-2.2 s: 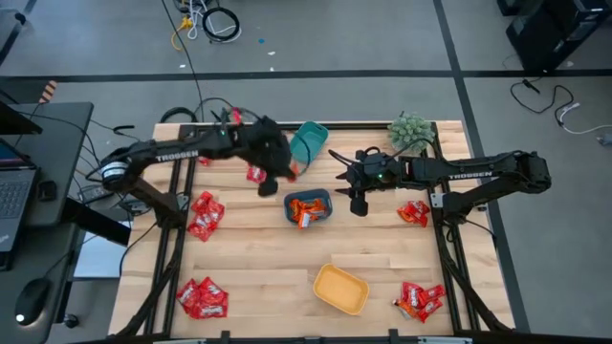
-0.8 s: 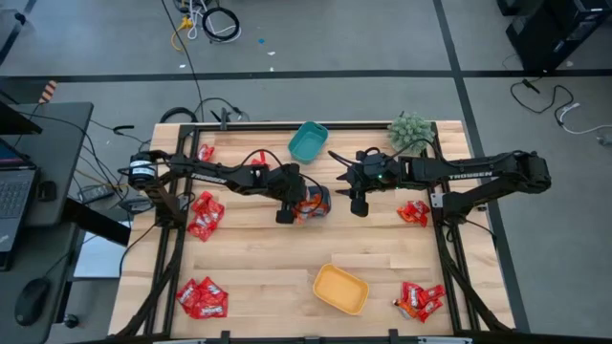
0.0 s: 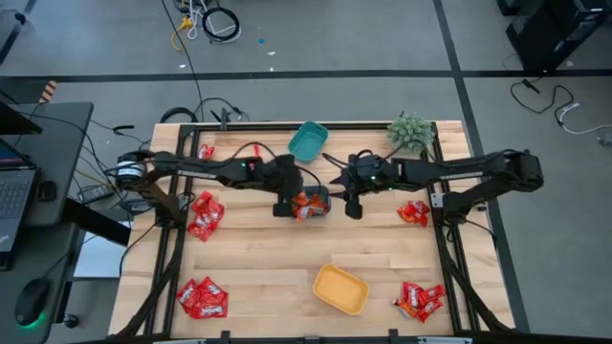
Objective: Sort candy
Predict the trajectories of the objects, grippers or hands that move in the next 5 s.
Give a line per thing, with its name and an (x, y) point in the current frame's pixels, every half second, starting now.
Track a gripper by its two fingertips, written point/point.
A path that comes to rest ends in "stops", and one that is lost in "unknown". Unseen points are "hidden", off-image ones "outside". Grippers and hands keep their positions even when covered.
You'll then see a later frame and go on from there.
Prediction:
dark blue container: (307, 203) (307, 203) (307, 197) (307, 189) stops
orange candy: (301, 200) (301, 199) (300, 192) (301, 183) stops
orange candy: (407, 214) (407, 214) (407, 214) (407, 214) (407, 214) (407, 214) (392, 216) (357, 204) (318, 193) stops
robot's left gripper: (301, 189)/(301, 190) (290, 188)/(290, 188) (283, 185)/(283, 185) stops
robot's right gripper: (329, 195)/(330, 185) (307, 211)/(307, 211) (301, 218)/(301, 218) (308, 201)/(308, 199) (375, 212)/(378, 206) (399, 217)/(404, 211) (399, 217)/(399, 217) (348, 200)/(348, 200) (315, 184)/(315, 184) (323, 194)/(325, 186) (368, 254)/(370, 245)

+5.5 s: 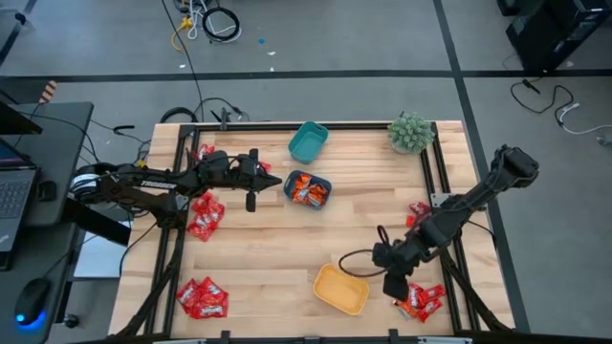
orange candy: (405, 309) (405, 309) (406, 315) (406, 311) (405, 307) hidden (324, 190) (314, 192) stops
robot's left gripper: (282, 181)/(282, 181) (282, 181)/(282, 181) (282, 180)/(282, 180) (282, 181)/(282, 181) (282, 180)/(282, 180) (282, 179)/(282, 179) (282, 179)/(282, 179) (282, 181)/(282, 181) (284, 186)/(284, 186) (273, 201)/(273, 201) (246, 214)/(246, 214)
robot's right gripper: (387, 292)/(390, 280) (397, 317)/(399, 305) (400, 311)/(403, 299) (401, 312)/(402, 302) (399, 300)/(399, 299) (377, 229)/(377, 229) (327, 181)/(327, 181) (320, 188)/(321, 186) (319, 186)/(323, 174) (321, 195)/(321, 195) (324, 196)/(324, 195)

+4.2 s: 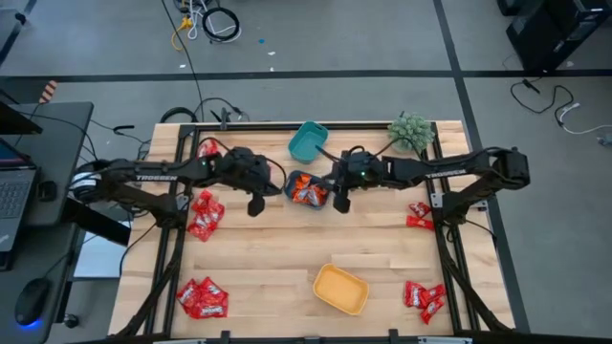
red candy packet: (212, 306) (212, 306) (212, 306) (212, 306) (212, 306) (212, 306) (213, 301) (228, 273) (238, 254) (241, 247) (241, 247)
red candy packet: (212, 290) (212, 290) (212, 290) (212, 290) (212, 290) hidden hidden hidden hidden hidden (246, 230)
robot's left gripper: (281, 193)/(281, 193) (260, 207)/(260, 207) (241, 211)/(241, 211) (226, 210)/(226, 210) (223, 255)/(223, 255) (221, 294)/(221, 294) (209, 303)/(209, 303) (223, 273)/(223, 273) (227, 253)/(227, 253) (267, 219)/(267, 219) (282, 186)/(282, 186)
robot's right gripper: (320, 187)/(321, 182) (322, 196)/(322, 195) (325, 196)/(325, 196) (324, 195)/(324, 195) (324, 195)/(324, 195) (324, 195)/(324, 195) (324, 195)/(324, 195) (325, 196)/(325, 196) (325, 195)/(325, 195) (326, 191)/(326, 191) (336, 181)/(336, 181)

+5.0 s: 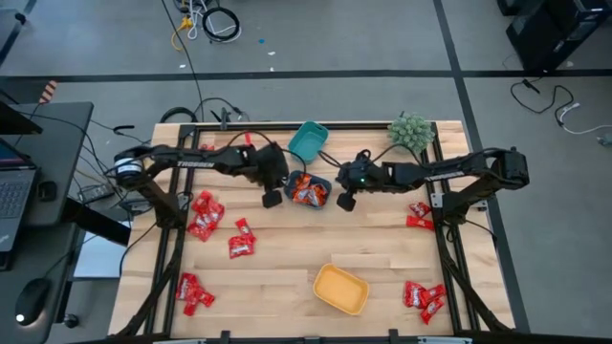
dark blue container: (308, 189) (329, 191) (339, 192) (342, 188) (348, 178) (348, 177) (348, 177) (348, 177) (348, 177) (351, 169) (353, 165)
yellow container: (341, 289) (341, 289) (341, 289) (341, 289) (341, 289) (341, 289) (341, 289) (341, 289) (336, 270) (319, 229) (313, 212)
orange candy: (302, 183) (325, 184) (336, 184) (340, 180) (350, 170) (351, 170) (351, 170) (351, 170) (351, 170) (354, 162) hidden
orange candy: (315, 192) (335, 195) (345, 197) (346, 193) (349, 183) (349, 183) (349, 183) (349, 183) (349, 183) hidden hidden
orange candy: (313, 194) (333, 197) (342, 199) (344, 195) (347, 184) (347, 183) (347, 183) (347, 183) (347, 183) hidden hidden
robot's left gripper: (282, 186)/(282, 186) (310, 182)/(310, 182) (311, 171)/(311, 171) (294, 171)/(294, 171) (292, 173)/(292, 173) (294, 183)/(294, 183) (289, 178)/(289, 178) (283, 170)/(283, 170) (283, 170)/(283, 170) (282, 169)/(282, 169) (283, 175)/(283, 175)
robot's right gripper: (336, 181)/(336, 181) (348, 183)/(348, 183) (335, 168)/(335, 168) (336, 173)/(336, 173) (358, 155)/(358, 155) (343, 222)/(342, 217) (332, 261)/(327, 252) (328, 265)/(325, 259) (321, 252)/(320, 246) (317, 194)/(318, 193) (314, 188)/(318, 178)

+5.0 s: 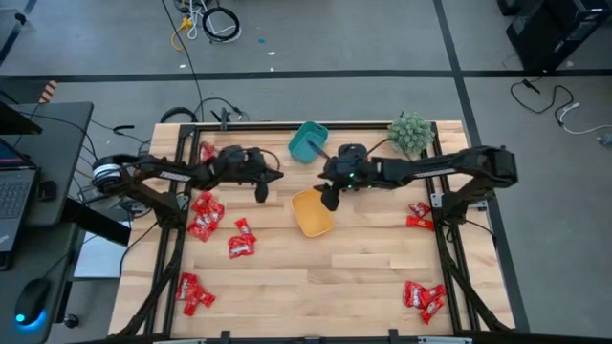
red candy packet: hidden (258, 171) (258, 171) (260, 168) (270, 169) (294, 186) (308, 201) (306, 204) stops
robot's left gripper: (283, 175)/(283, 175) (261, 165)/(263, 168) (252, 164)/(261, 172) (252, 166)/(260, 175) (261, 163)/(262, 163) (291, 179)/(291, 179) (307, 202)/(307, 202) (303, 202)/(303, 203) (303, 194)/(304, 202) (277, 164)/(277, 164) (229, 154)/(230, 154)
robot's right gripper: (314, 188)/(318, 178) (320, 181)/(325, 168) (320, 185)/(324, 171) (319, 187)/(323, 173) (327, 184)/(331, 172) (338, 177)/(343, 165) (337, 179)/(342, 167) (338, 179)/(342, 168) (338, 179)/(342, 167) (339, 181)/(343, 170) (334, 184)/(337, 175)

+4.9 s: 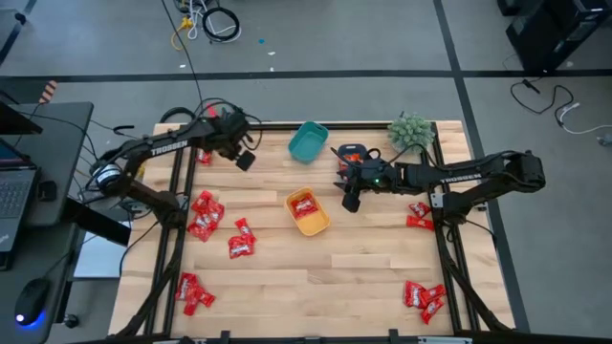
red candy packet: (205, 155) (205, 155) (205, 155) (205, 155) (203, 154) (203, 154) (207, 156) (225, 159) (239, 161) (238, 161) hidden
robot's left gripper: (234, 152)/(234, 152) (213, 148)/(219, 152) (207, 150)/(216, 155) (210, 153)/(217, 158) (214, 149)/(214, 149) (202, 145)/(202, 145) (211, 155)/(211, 155) (245, 155)/(245, 155) (241, 156)/(241, 156) (238, 154)/(242, 165) (235, 160)/(239, 172)

